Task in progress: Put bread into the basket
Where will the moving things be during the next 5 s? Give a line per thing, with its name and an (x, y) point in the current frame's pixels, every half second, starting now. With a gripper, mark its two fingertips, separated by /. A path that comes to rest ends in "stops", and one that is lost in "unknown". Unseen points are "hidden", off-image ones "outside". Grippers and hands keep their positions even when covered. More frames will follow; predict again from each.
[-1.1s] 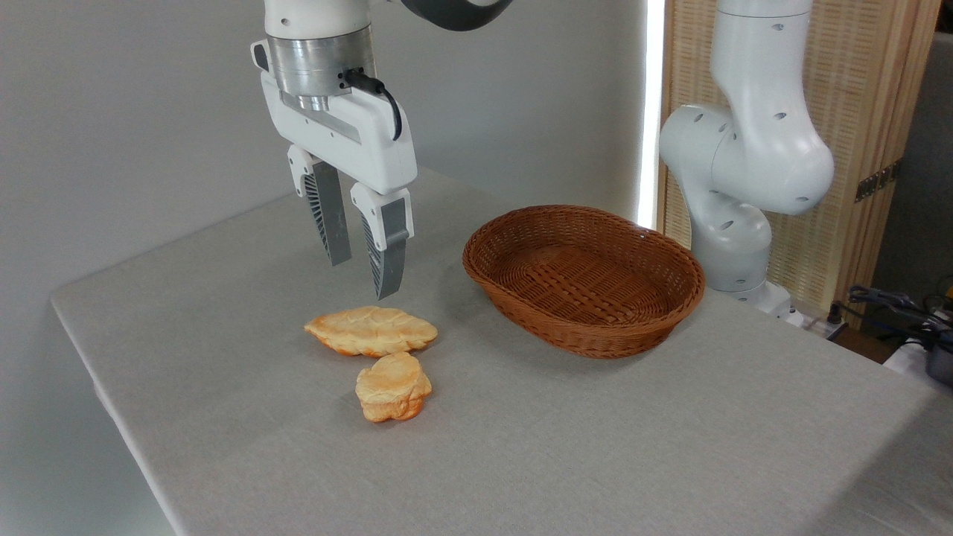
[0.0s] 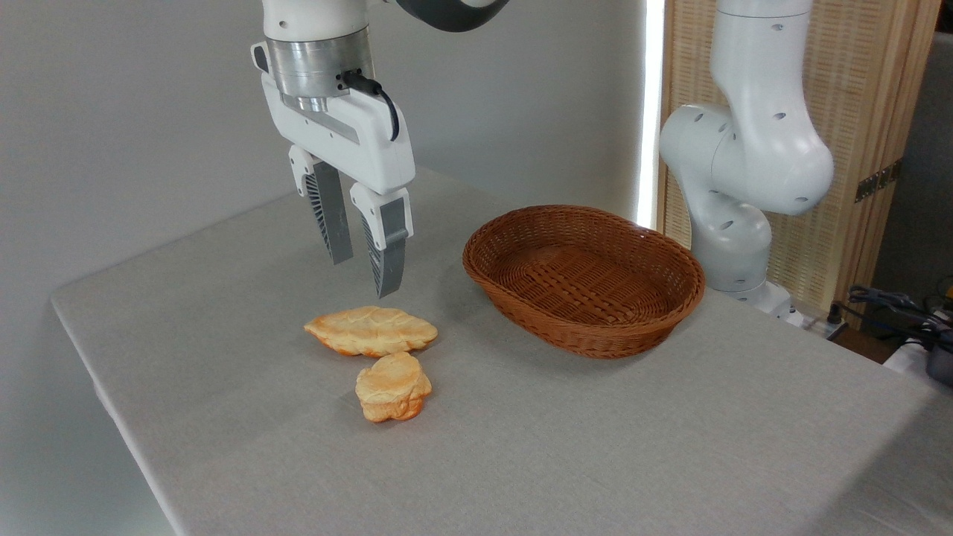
round puffy bread roll: (393, 387) (393, 387) (393, 387) (393, 387) (393, 387) (393, 387) (393, 387) (393, 387) (393, 387) (393, 388) (387, 368)
robot gripper: (341, 262)/(387, 296) (344, 262)/(390, 295) (344, 262)/(392, 295) (344, 262)/(392, 295) (346, 264)/(393, 296) (355, 281)/(401, 314) (360, 329)/(402, 366) (368, 350)/(408, 388) (374, 367)/(413, 406) (376, 370)/(411, 406) (374, 352)/(400, 376)

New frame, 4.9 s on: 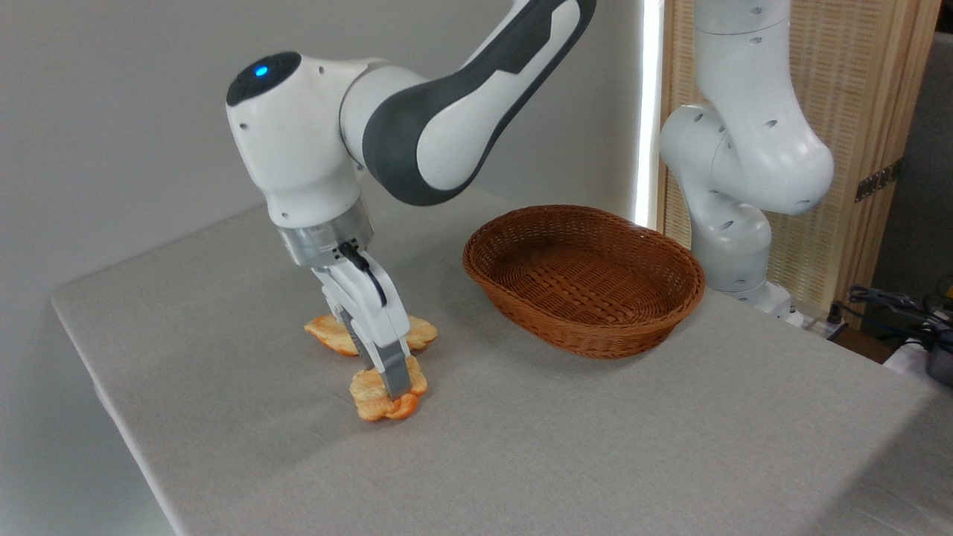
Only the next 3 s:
round puffy bread roll: (389, 387) (383, 290) (480, 259) (539, 264) (561, 278) (557, 283) (551, 284)
robot gripper: (375, 372)/(401, 396) (368, 271)/(398, 295) (463, 242)/(495, 261) (518, 247)/(551, 264) (522, 256)/(560, 274) (461, 247)/(503, 271) (414, 240)/(459, 268)

